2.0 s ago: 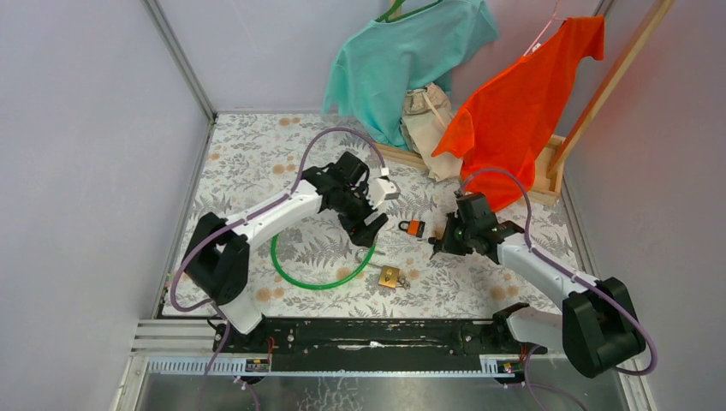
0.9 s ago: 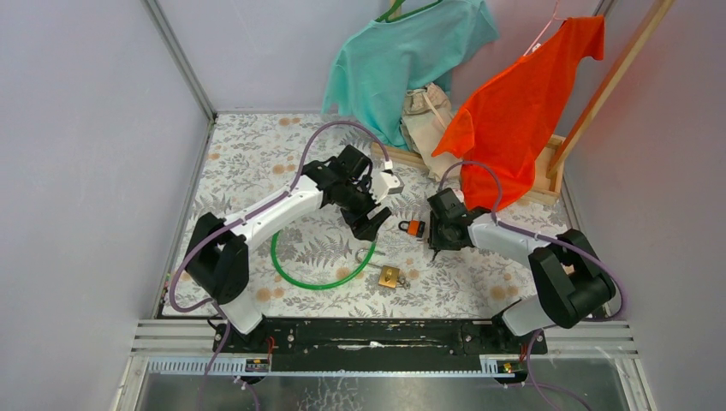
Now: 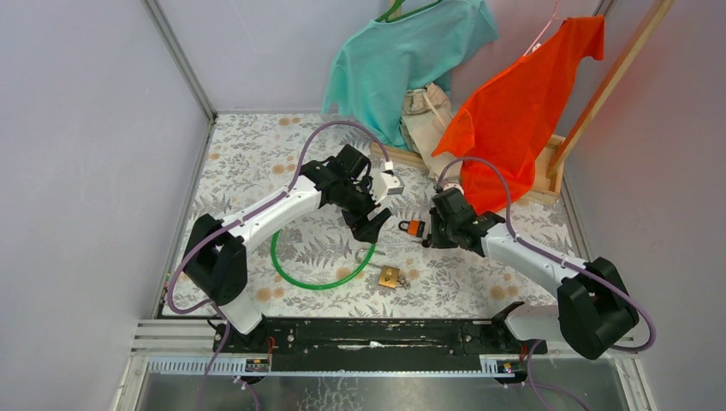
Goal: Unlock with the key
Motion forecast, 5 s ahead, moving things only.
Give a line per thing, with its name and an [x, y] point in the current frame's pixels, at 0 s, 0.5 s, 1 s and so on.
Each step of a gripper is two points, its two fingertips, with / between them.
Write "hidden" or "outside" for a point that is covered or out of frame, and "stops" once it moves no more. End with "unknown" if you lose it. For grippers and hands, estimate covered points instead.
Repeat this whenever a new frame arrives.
black-headed keys: [424, 242] [423, 242] [424, 242] [427, 243] [422, 239] [407, 233] [391, 227] [387, 226] [389, 229] [381, 231] [381, 239]
robot's left gripper: [367, 220]/[377, 241] [365, 222]/[375, 243] [364, 222]/[374, 243] [363, 222]/[372, 243] [362, 223]/[372, 244] [370, 221]/[378, 244] [386, 220]/[386, 246] [388, 232]/[387, 245] [383, 234]/[383, 234] [379, 237]/[379, 237] [376, 242]/[376, 242]
robot's right gripper: [432, 241]/[437, 241] [426, 242]/[435, 242] [428, 239]/[435, 240] [429, 238]/[434, 238] [430, 236]/[430, 236] [418, 222]/[418, 222] [394, 217]/[394, 217] [389, 213]/[389, 213] [392, 216]/[392, 216] [389, 212]/[400, 208] [380, 227]/[382, 218]

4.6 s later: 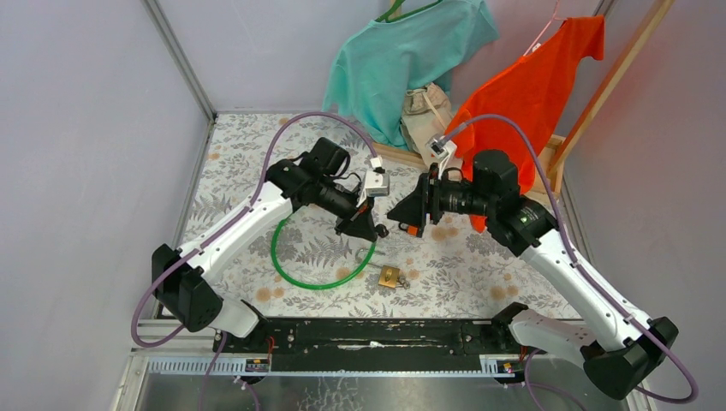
black-headed keys: [380, 232] [381, 241] [379, 244] [378, 245] [381, 247] [378, 243] [376, 237] [369, 226] [368, 231] [373, 215] [379, 208]
robot's left gripper: [377, 239]/[377, 239] [375, 243]/[375, 243] [373, 246]/[373, 246] [373, 241]/[372, 248] [368, 240]/[365, 254] [368, 242]/[367, 253] [367, 240]/[367, 240] [346, 213]/[346, 213] [363, 209]/[363, 209] [364, 196]/[364, 196] [362, 189]/[362, 189]
robot's right gripper: [388, 214]/[396, 206] [377, 231]/[379, 221] [375, 234]/[376, 231] [376, 234]/[376, 234] [382, 236]/[382, 236] [380, 230]/[380, 230] [377, 232]/[380, 223] [370, 210]/[378, 204] [371, 207]/[374, 205] stops

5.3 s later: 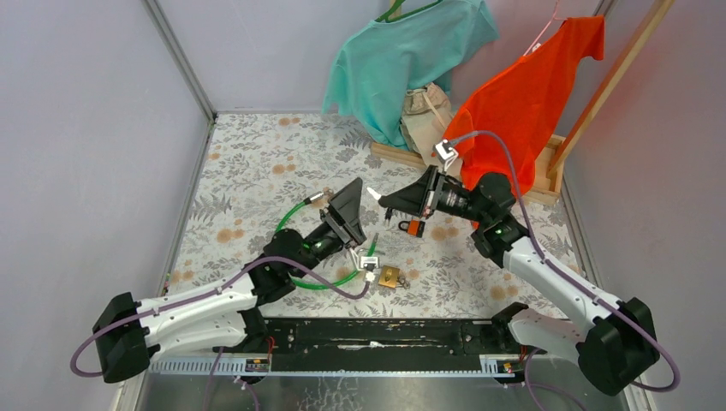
orange padlock: [413, 228] [413, 228] [413, 228] [413, 228] hidden hidden hidden hidden [365, 235] [365, 230] hidden
black-headed keys: [382, 203] [428, 217] [461, 227] [470, 230] [469, 230] [469, 230] [465, 229] [458, 226] [451, 222] stops
robot's left gripper: [364, 182]/[360, 190] [373, 166]/[375, 200] [391, 217]/[388, 240] [399, 226]/[396, 238] [403, 229]/[401, 236] [398, 229]/[398, 229] [378, 227]/[378, 227] [350, 239]/[350, 239] [360, 236]/[360, 236] [341, 257]/[341, 257] [311, 266]/[311, 266]
robot's right gripper: [382, 200]/[382, 200] [426, 208]/[426, 208] [466, 223]/[466, 223] [470, 225]/[470, 225] [470, 227]/[470, 227] [470, 227]/[470, 227] [466, 226]/[466, 226] [452, 219]/[452, 219] stops

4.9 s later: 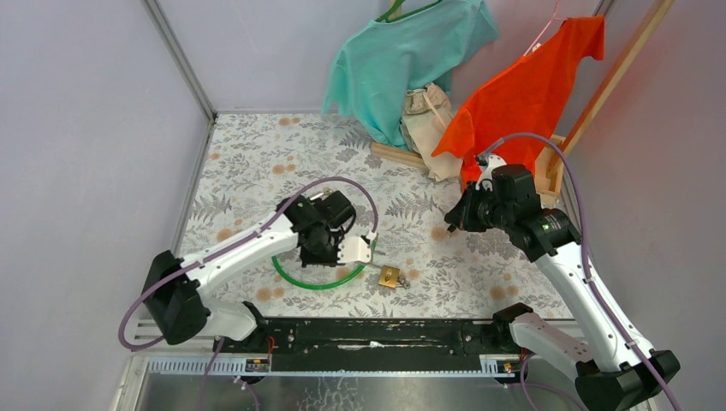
orange padlock: hidden [307, 266] [312, 275] [314, 275] [321, 275] hidden hidden hidden hidden hidden hidden
robot's left gripper: [317, 263]/[317, 263] [305, 270]/[305, 270] [305, 276]/[305, 276] [306, 275]/[306, 275] [316, 270]/[315, 275] [324, 261]/[321, 282] [331, 250]/[318, 281] [341, 253]/[319, 276] [338, 260]/[316, 277] [322, 265]/[305, 277] [322, 263]/[316, 267]

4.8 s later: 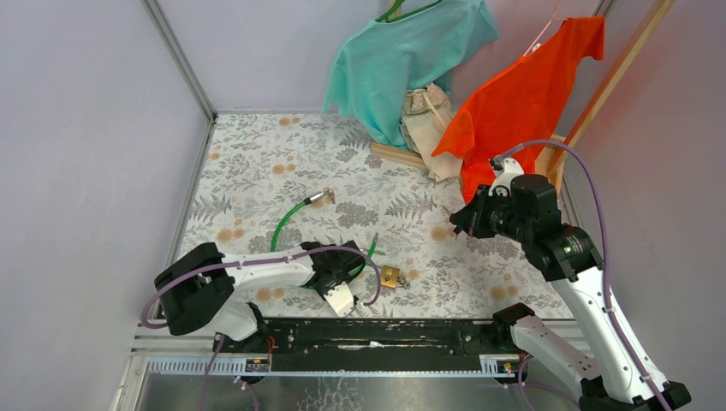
orange padlock: hidden hidden [355, 178] [326, 186] [339, 216] stops
black-headed keys: [454, 223] [446, 219] [438, 216] [389, 215] [374, 216] [372, 231] [372, 230] [372, 229] [370, 226] [368, 225] [363, 225]
robot's left gripper: [325, 260]/[314, 269] [328, 264]/[324, 268] [354, 183]/[356, 189] [337, 194]/[337, 199] [347, 224]/[345, 230] stops
robot's right gripper: [454, 217]/[454, 217] [454, 217]/[454, 217] [438, 211]/[438, 211] [392, 213]/[392, 213] [373, 213]/[373, 213] [374, 230]/[374, 230] [376, 228]/[376, 228] [374, 227]/[374, 227] [372, 225]/[372, 225] [370, 222]/[370, 222] [363, 223]/[363, 223]

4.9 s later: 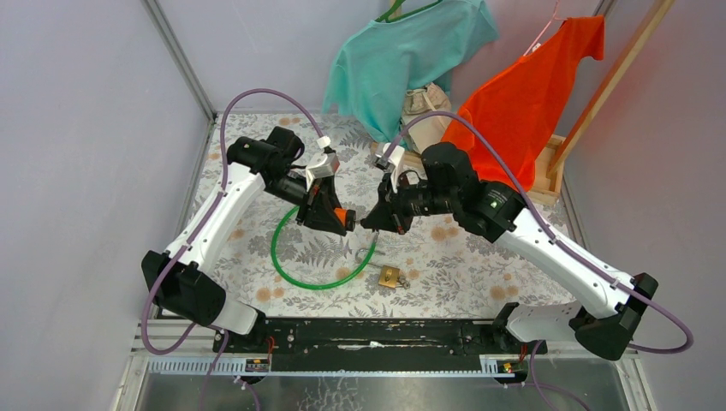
robot's left gripper: [350, 227]/[348, 232] [348, 227]/[347, 232] [343, 226]/[343, 231] [353, 227]/[353, 231] [358, 226]/[358, 229] [356, 232]/[356, 235] [356, 228]/[354, 238] [338, 223]/[337, 243] [334, 219]/[334, 233] [336, 224]/[336, 225] [334, 188]/[339, 212]
robot's right gripper: [364, 222]/[364, 222] [357, 222]/[357, 222] [353, 223]/[353, 223] [363, 234]/[372, 199] [354, 247]/[356, 204] [354, 230]/[354, 210] [352, 230]/[352, 210] [359, 234]/[363, 213] [354, 246]/[359, 225] [352, 241]/[359, 222] [356, 217]/[365, 209]

